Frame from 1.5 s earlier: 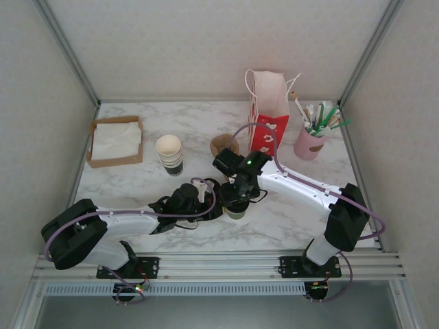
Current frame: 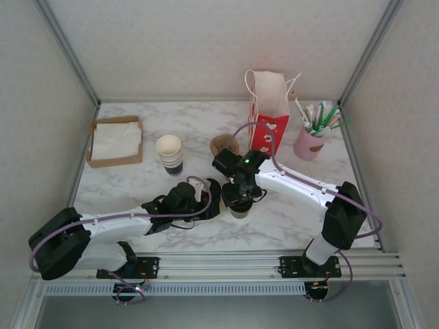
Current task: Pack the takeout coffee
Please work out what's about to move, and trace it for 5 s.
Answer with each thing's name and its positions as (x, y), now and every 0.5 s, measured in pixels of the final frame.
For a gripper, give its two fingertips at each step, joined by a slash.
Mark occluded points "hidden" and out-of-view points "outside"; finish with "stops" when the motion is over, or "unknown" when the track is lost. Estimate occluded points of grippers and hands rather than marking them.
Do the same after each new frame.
green cup with black lid: (239, 204) (243, 204) (247, 204) (250, 204) (250, 204) (251, 204) (249, 205) (244, 205) (239, 206) stops
robot's left gripper: (220, 208)/(221, 208) (219, 208)/(220, 208) (221, 206)/(222, 206) (231, 201)/(233, 201) (237, 204)/(239, 204) (241, 204)/(242, 204) (237, 205)/(238, 205) (227, 198)/(229, 197) (206, 192)/(209, 190) stops
robot's right gripper: (232, 201)/(249, 195) (237, 200)/(254, 196) (239, 199)/(257, 196) (244, 199)/(262, 196) (243, 200)/(261, 197) (245, 200)/(263, 198) (244, 200)/(262, 198) (238, 202)/(256, 198) (228, 204)/(247, 199) stops

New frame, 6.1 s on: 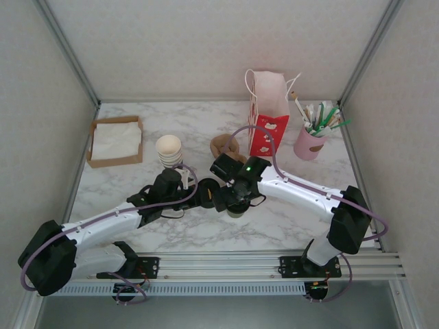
robot's left gripper: (207, 195)/(210, 194) (211, 193)/(214, 193) (220, 193)/(222, 192) (223, 198)/(226, 196) (223, 194)/(223, 194) (227, 199)/(227, 199) (229, 201)/(229, 201) (231, 203)/(231, 203) (230, 203)/(230, 203) (232, 195)/(232, 195) (236, 195)/(236, 195)
robot's right gripper: (222, 204)/(246, 195) (224, 209)/(247, 197) (224, 210)/(245, 195) (224, 207)/(245, 192) (252, 193)/(252, 193) (252, 195)/(252, 195) (250, 197)/(250, 197) (247, 191)/(247, 191) (249, 191)/(249, 191) (255, 195)/(255, 195) (252, 200)/(252, 200)

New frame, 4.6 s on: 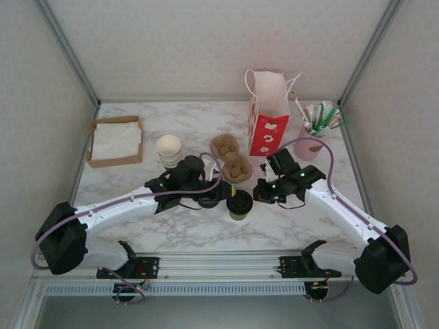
green cup with black lid: (239, 205) (239, 205) (236, 203) (234, 202) (232, 201) stops
robot's left gripper: (234, 192)/(234, 192) (236, 196)/(237, 196) (236, 198)/(236, 198) (233, 200)/(233, 200) (234, 199)/(235, 199) (232, 192)/(233, 192) (231, 192)/(232, 192) (230, 195)/(231, 195) (230, 196)/(230, 196) (229, 194)/(232, 194) (221, 187)/(229, 186)
robot's right gripper: (255, 198)/(255, 198) (252, 200)/(252, 200) (247, 198)/(247, 198) (242, 191)/(242, 191) (248, 188)/(248, 188) (247, 199)/(247, 199) (243, 198)/(243, 198) (242, 199)/(242, 199) (241, 198)/(241, 198) (242, 191)/(242, 191) (241, 202)/(244, 202)

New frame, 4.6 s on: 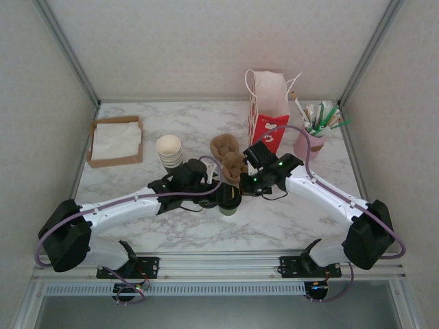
robot's left gripper: (228, 194)/(233, 193) (217, 185)/(226, 184) (213, 187)/(222, 185) (213, 188)/(222, 186) (214, 188)/(221, 186) (220, 187)/(224, 187) (221, 188)/(224, 188) (222, 188)/(225, 188) (224, 187)/(226, 187) (224, 187)/(227, 187) (223, 180)/(231, 180)
robot's right gripper: (243, 192)/(243, 192) (236, 205)/(240, 205) (234, 204)/(241, 204) (242, 200)/(249, 200) (243, 198)/(248, 197) (244, 192)/(244, 192) (242, 192)/(242, 192) (242, 193)/(242, 193) (241, 194)/(241, 194) (243, 191)/(243, 191) (243, 183)/(247, 184)

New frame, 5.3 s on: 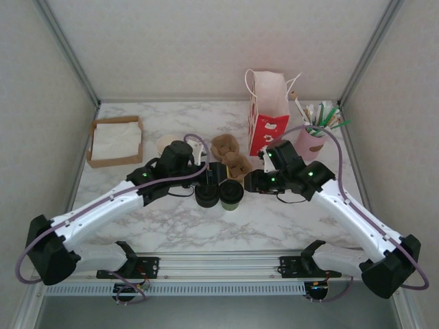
red and white paper bag: (268, 114) (268, 114) (268, 114) (268, 114) (268, 114) (268, 114) (268, 114) (269, 118) (278, 140) (286, 159) (289, 165)
robot's left gripper: (216, 171)/(227, 171) (187, 167)/(203, 165) (171, 168)/(191, 164) (175, 148)/(199, 144) (170, 143)/(193, 139) (168, 145)/(190, 141) (169, 148)/(191, 144) (170, 147)/(191, 143) (172, 149)/(193, 145) (175, 150)/(195, 146) (183, 154)/(202, 150)
robot's right gripper: (246, 185)/(256, 186) (254, 192)/(277, 194) (270, 195)/(296, 200) (257, 156)/(286, 158) (255, 115)/(270, 113) (260, 104)/(267, 103) (257, 106)/(262, 105) (259, 109)/(259, 109) (277, 133)/(277, 133) (291, 161)/(291, 161) (306, 175)/(306, 175)

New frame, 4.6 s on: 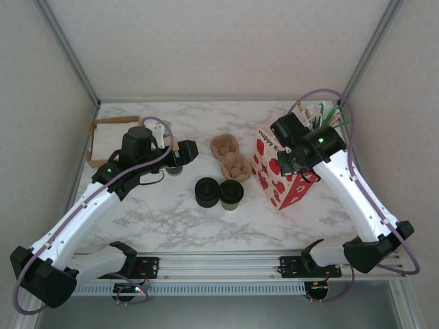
robot's left gripper: (177, 150)/(196, 146) (185, 155)/(204, 152) (191, 156)/(211, 154) (190, 154)/(210, 151) (172, 143)/(192, 141) (161, 147)/(182, 141) (162, 153)/(183, 145) (167, 153)/(187, 145) (171, 149)/(190, 143) (174, 147)/(193, 144) (181, 153)/(200, 149)
robot's right gripper: (295, 165)/(295, 165) (307, 176)/(307, 176) (302, 177)/(304, 177) (289, 169)/(310, 169) (261, 166)/(283, 161) (215, 173)/(233, 162) (236, 161)/(249, 156) (245, 161)/(257, 156) (235, 162)/(251, 156) (225, 151)/(239, 147) (227, 153)/(238, 150)

